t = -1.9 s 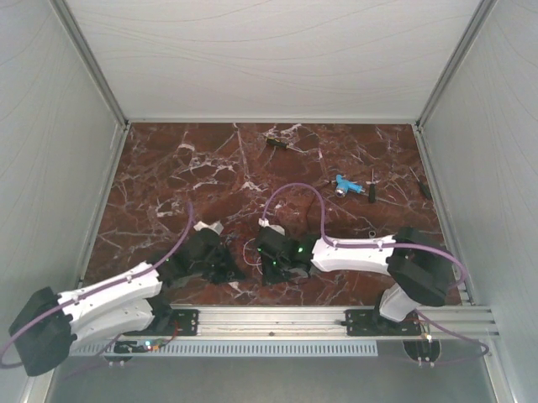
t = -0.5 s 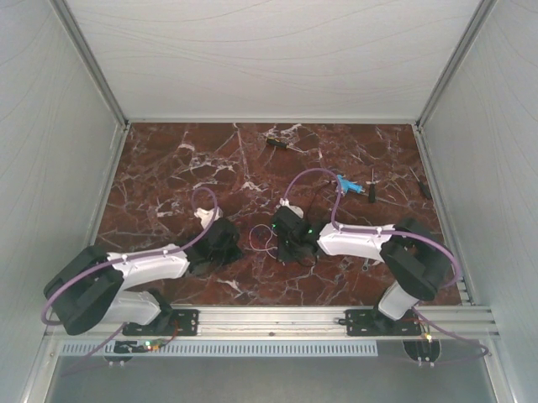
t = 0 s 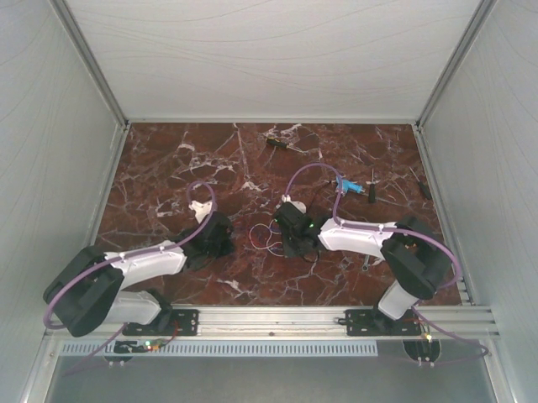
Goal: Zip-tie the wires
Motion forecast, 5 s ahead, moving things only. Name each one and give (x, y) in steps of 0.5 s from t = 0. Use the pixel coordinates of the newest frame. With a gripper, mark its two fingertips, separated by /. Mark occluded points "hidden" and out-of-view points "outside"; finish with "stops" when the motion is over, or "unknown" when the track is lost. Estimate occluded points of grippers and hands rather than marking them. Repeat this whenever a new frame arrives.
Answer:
black zip tie: (311, 204) (311, 204) (311, 204) (311, 204) (310, 205) (298, 204) (266, 202) (244, 206) (240, 207) stops
robot's left gripper: (231, 245)/(232, 245) (228, 244)/(242, 241) (211, 234)/(238, 230) (202, 241)/(229, 240) (202, 241)/(228, 240) (201, 236)/(227, 236) (216, 205)/(237, 203) (237, 187)/(243, 186) (240, 181)/(243, 180) (239, 179)/(243, 178) (243, 181)/(244, 180)
robot's right gripper: (286, 255)/(287, 255) (279, 242)/(291, 240) (309, 192)/(328, 197) (309, 192)/(318, 195) (314, 195)/(316, 196) (301, 170)/(302, 170) (263, 195)/(265, 193) (248, 205)/(249, 203) stops

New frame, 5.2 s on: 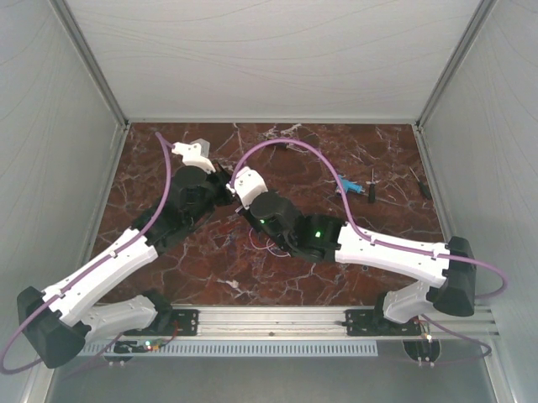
black zip tie: (236, 206) (237, 209) (242, 204) (247, 198) (253, 186) (255, 186) (255, 192) (255, 187) (259, 208) (262, 223) (262, 234)
robot's left gripper: (243, 180)/(244, 180) (232, 174)/(232, 174) (250, 178)/(250, 179) (260, 169)/(260, 170) (266, 149)/(266, 149) (264, 160)/(264, 160) (263, 163)/(263, 163) (262, 154)/(262, 154) (269, 179)/(269, 179) (272, 194)/(272, 194) (270, 205)/(270, 205)
robot's right gripper: (247, 203)/(249, 201) (262, 205)/(286, 189) (272, 224)/(290, 209) (283, 225)/(303, 213) (288, 224)/(309, 213) (287, 228)/(306, 216) (287, 229)/(305, 217) (287, 230)/(305, 218) (288, 232)/(306, 220) (291, 236)/(309, 224) (291, 238)/(309, 226)

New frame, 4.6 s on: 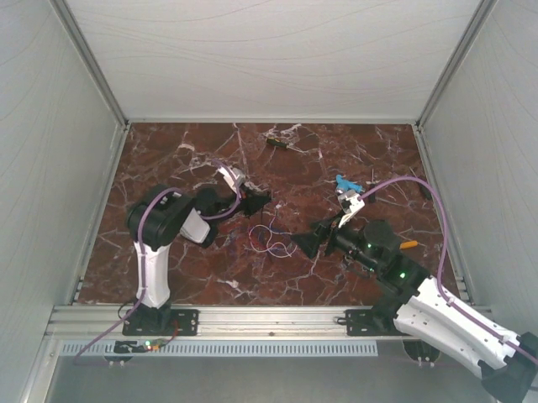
black zip tie: (262, 227) (262, 237) (260, 246) (259, 252) (258, 255) (257, 256) (257, 258) stops
bundle of red, white and blue wires: (267, 237) (266, 238) (265, 242) (264, 246) (264, 247) (264, 248) stops
robot's left gripper: (272, 198)/(272, 198) (269, 208)/(269, 208) (269, 218)/(269, 218) (269, 225)/(269, 225) (268, 228)/(268, 228) (267, 230)/(268, 231) stops
robot's right gripper: (291, 236)/(309, 224) (291, 239)/(308, 227) (288, 258)/(300, 248) (281, 270)/(285, 266) (277, 285)/(281, 279) (269, 285)/(274, 274) (264, 280)/(270, 267) (263, 284)/(268, 269) (257, 287)/(260, 272) (255, 282)/(256, 274) (254, 281)/(254, 275)

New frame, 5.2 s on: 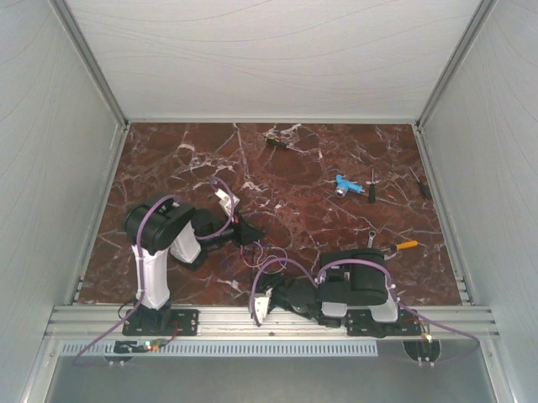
black zip tie: (253, 259) (251, 259) (251, 259) (250, 259) (250, 259) (250, 257) (250, 254) (250, 252) (252, 250) (254, 247) (255, 245)
robot's right gripper: (252, 280)/(253, 275) (246, 279)/(247, 274) (243, 282)/(243, 277) (241, 283)/(241, 279) (242, 281)/(242, 279) (246, 268)/(246, 266) (252, 261)/(253, 260) (252, 263)/(252, 262) (255, 259)/(255, 258) (258, 255)/(258, 255) (257, 254)/(257, 254)

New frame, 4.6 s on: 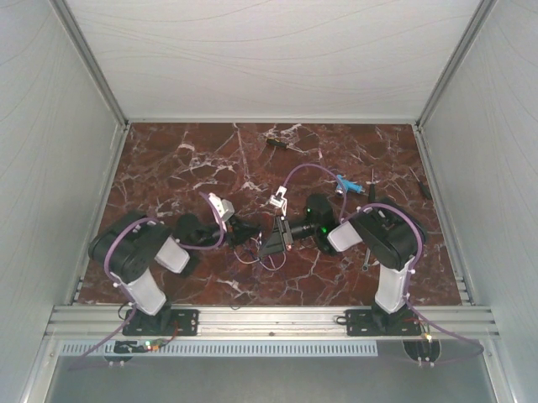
black zip tie: (255, 247) (255, 245) (255, 243) (255, 242) (255, 242) (253, 238) (251, 234) stops
robot's left gripper: (261, 229)/(261, 229) (262, 229)/(262, 230) (261, 230)/(261, 230) (261, 229)/(261, 229) (262, 229)/(262, 229) (261, 225)/(261, 225) (259, 219)/(259, 220) (257, 215)/(258, 216) (257, 216)/(257, 217) stops
robot's right gripper: (258, 255)/(258, 255) (257, 253)/(257, 253) (257, 251)/(257, 251) (257, 251)/(257, 251) (257, 251)/(257, 251) (256, 246)/(256, 247) (252, 238)/(251, 239) (251, 240)/(251, 241) (251, 242)/(250, 242) (247, 246)/(247, 247) (248, 246)/(248, 246)

